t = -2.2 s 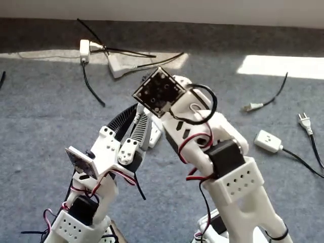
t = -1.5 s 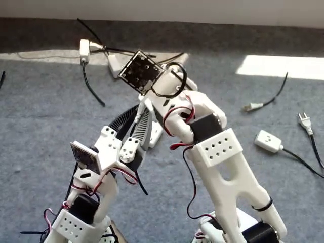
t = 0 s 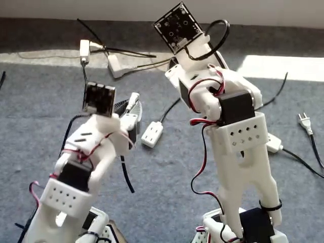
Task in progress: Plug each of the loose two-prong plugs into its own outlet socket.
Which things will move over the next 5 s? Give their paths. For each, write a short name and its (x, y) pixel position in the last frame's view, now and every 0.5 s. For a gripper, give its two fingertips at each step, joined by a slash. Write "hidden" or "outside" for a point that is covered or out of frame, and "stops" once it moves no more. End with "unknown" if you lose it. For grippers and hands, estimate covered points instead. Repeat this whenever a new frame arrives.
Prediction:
left gripper: (130, 99)/(139, 101) (127, 105)/(136, 107) (126, 113)/(135, 117) (135, 127)/(142, 133) (141, 131)/(147, 137) (143, 131)/(149, 137) (144, 129)/(150, 135) (144, 129)/(150, 135) (144, 130)/(150, 136) (143, 132)/(150, 137) (142, 135)/(151, 136)

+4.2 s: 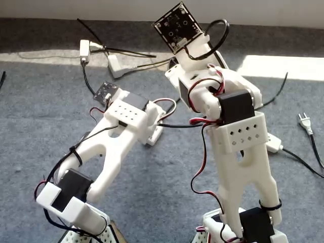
white outlet socket with black cord: (153, 133) (152, 135) (151, 137) (150, 138) (150, 138) (150, 138) (150, 138) (150, 138) (147, 128) (140, 110) hidden
left gripper: (144, 131)/(150, 137) (142, 133)/(150, 136) (141, 136)/(151, 136) (126, 130)/(141, 122) (89, 112)/(115, 87) (53, 94)/(90, 52) (55, 110)/(94, 69) (56, 126)/(98, 85) (57, 134)/(101, 94) (57, 137)/(102, 99) (57, 137)/(102, 99)
right gripper: (172, 59)/(213, 48) (172, 59)/(213, 48) (172, 59)/(213, 48) (175, 59)/(215, 49) (181, 59)/(221, 50) (187, 58)/(228, 51) (173, 95)/(186, 79) (159, 132)/(143, 107) (151, 136)/(130, 113) (146, 117)/(135, 104) (133, 101)/(144, 90)

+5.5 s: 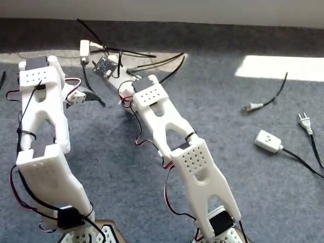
white outlet socket with black cord: (268, 141) (268, 141) hidden (268, 141) (268, 141) (268, 141) (268, 141) (268, 143) (266, 150) (264, 158) (264, 160)
left gripper: (57, 137)/(101, 99) (57, 137)/(101, 99) (67, 136)/(102, 103) (82, 146)/(117, 118) (86, 151)/(120, 124) stops
right gripper: (129, 107)/(141, 93) (127, 102)/(148, 77) (234, 43)/(277, 43) (285, 101)/(319, 90) (277, 139)/(303, 110) (271, 147)/(293, 104) (268, 150)/(286, 95) (265, 153)/(281, 90) (263, 158)/(282, 106) (262, 165)/(278, 127) (261, 168)/(276, 141)

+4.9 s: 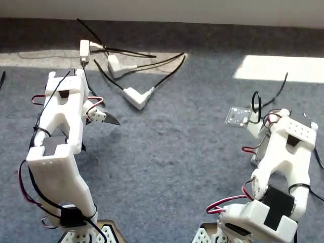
white outlet socket with black cord: (264, 160) (264, 160) (263, 163) (261, 167) (261, 168) (260, 170) (258, 181) (255, 180) (239, 176) (171, 164) (114, 152)
left gripper: (86, 151)/(120, 125) (86, 151)/(120, 125) (86, 151)/(120, 125) (86, 151)/(120, 125) (86, 151)/(120, 125) (86, 151)/(120, 125) (86, 151)/(120, 125) (86, 151)/(120, 125) (77, 153)/(111, 125) (36, 159)/(67, 128) (3, 164)/(32, 129)
right gripper: (261, 168)/(276, 139) (262, 169)/(276, 147) (262, 171)/(273, 150) (261, 174)/(270, 154) (261, 173)/(272, 150) (258, 179)/(267, 158) (256, 189)/(264, 172) (255, 188)/(262, 171) (240, 185)/(247, 168) (169, 172)/(177, 156) (111, 158)/(122, 138)

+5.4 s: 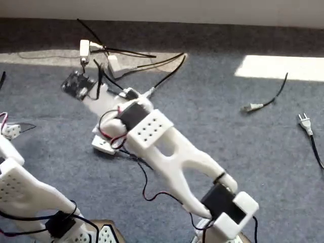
white outlet socket with black cord: (105, 144) (105, 144) (105, 144) (105, 144) (98, 149) (100, 146) (108, 139) (135, 120) (146, 119) (134, 122) (123, 120)
left gripper: (5, 162)/(36, 127) (71, 133)/(104, 103) (108, 145)/(147, 121) (103, 148)/(141, 123) (88, 159)/(125, 132) (90, 154)/(123, 138) (99, 146)/(126, 140) (126, 125)/(146, 127) (137, 123)/(154, 128) (125, 127)/(143, 130) (123, 125)/(144, 128)
right gripper: (103, 142)/(127, 109) (205, 84)/(254, 62) (197, 119)/(246, 101) (196, 116)/(243, 104) (192, 117)/(238, 104) (192, 117)/(238, 104) (192, 117)/(238, 104) (192, 117)/(238, 104) (192, 117)/(238, 104) (192, 118)/(238, 104) (212, 117)/(255, 105)

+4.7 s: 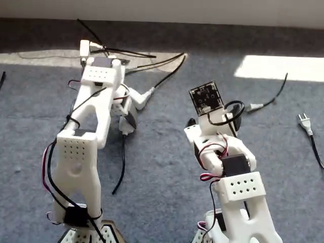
white outlet socket with black cord: (127, 120) (121, 120) (116, 120) (111, 119) stops
white two-prong plug with black cord: (306, 125) (306, 125) (306, 125) (306, 125) (306, 125) (305, 123) (302, 118) (277, 81) hidden hidden (63, 144)
left gripper: (117, 127)/(136, 129) (126, 123)/(150, 127) (136, 120)/(164, 124) (143, 119)/(176, 124) (145, 124)/(176, 130) (145, 123)/(177, 128) (142, 115)/(179, 120) (81, 86)/(121, 79) (14, 124)/(24, 98) outside outside
right gripper: (192, 118)/(237, 105) (225, 116)/(267, 105) (257, 113)/(296, 106) (285, 114)/(318, 110) (291, 127)/(313, 124) (298, 126)/(311, 122) (297, 120)/(307, 116) (272, 83)/(282, 78) (174, 71)/(183, 65) (120, 98)/(127, 91) (77, 134)/(82, 126)

